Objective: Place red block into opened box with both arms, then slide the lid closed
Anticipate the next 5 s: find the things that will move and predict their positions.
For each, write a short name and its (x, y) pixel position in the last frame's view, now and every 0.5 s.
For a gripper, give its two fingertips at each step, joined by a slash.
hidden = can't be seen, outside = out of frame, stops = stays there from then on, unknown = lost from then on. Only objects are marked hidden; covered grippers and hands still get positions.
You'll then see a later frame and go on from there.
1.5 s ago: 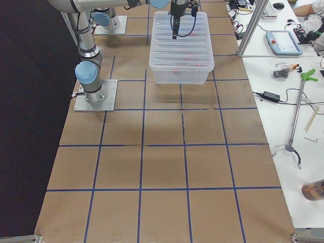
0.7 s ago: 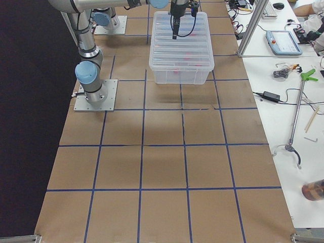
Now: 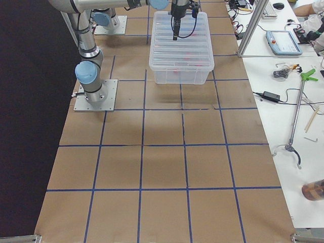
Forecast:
clear ribbed plastic lid: (181, 40) (181, 40) (181, 40) (181, 40) (181, 42) (182, 44) (182, 49) (182, 55) (181, 61) (181, 63) (181, 65)
robot's left gripper: outside outside outside outside outside outside outside outside (184, 4)/(174, 5) (181, 12)/(171, 12) (178, 18)/(169, 18)
robot's right gripper: (175, 30)/(175, 40) (177, 44)/(176, 54) (177, 60)/(176, 70) (174, 65)/(174, 76) (175, 67)/(175, 78) (176, 73)/(177, 84) (176, 79)/(177, 91) (175, 85)/(176, 97) (174, 93)/(174, 106) (172, 98)/(172, 112) (172, 97)/(171, 110)

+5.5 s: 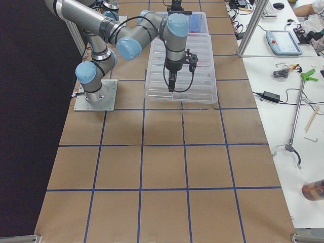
robot's left gripper: (178, 21)/(170, 20) (177, 20)/(173, 20) (179, 12)/(175, 12) (180, 3)/(176, 2) (181, 7)/(177, 8) (181, 18)/(177, 19) (178, 32)/(174, 32) (177, 39)/(173, 39) (179, 37)/(171, 37) (179, 23)/(169, 22) (176, 5)/(166, 5)
robot's right gripper: (173, 78)/(171, 92) (177, 46)/(175, 58) (176, 28)/(174, 38) (174, 24)/(173, 34) (173, 23)/(173, 33) (174, 24)/(174, 34) stops

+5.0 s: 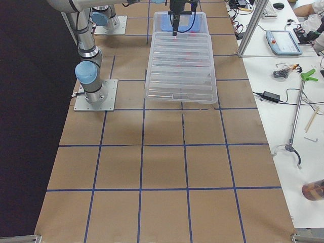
clear ribbed plastic lid: (181, 67) (181, 67) (181, 67) (181, 67) (181, 67) (181, 67) (181, 65) (181, 63) (182, 59) (182, 56) (183, 52)
robot's left gripper: (177, 7)/(166, 7) outside outside outside stops
robot's right gripper: (175, 26)/(174, 36) (178, 36)/(178, 47) (182, 63)/(182, 75) (185, 94)/(186, 109) (183, 106)/(184, 121) (178, 105)/(178, 119) (174, 102)/(174, 116) (175, 98)/(175, 112) (177, 94)/(177, 107) (178, 90)/(178, 103) (177, 85)/(178, 98)

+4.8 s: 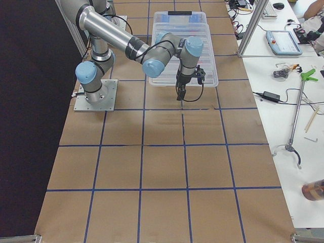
clear ribbed plastic lid: (183, 54) (182, 51) (182, 47) (182, 44) (182, 42) stops
robot's right gripper: (178, 87)/(178, 100) (176, 84)/(176, 96) (176, 79)/(176, 90) (176, 76)/(176, 88) (177, 72)/(177, 84) (177, 70)/(177, 81) (178, 69)/(177, 80) (180, 58)/(180, 70) (178, 33)/(177, 43) (175, 25)/(173, 34) (172, 26)/(171, 35)

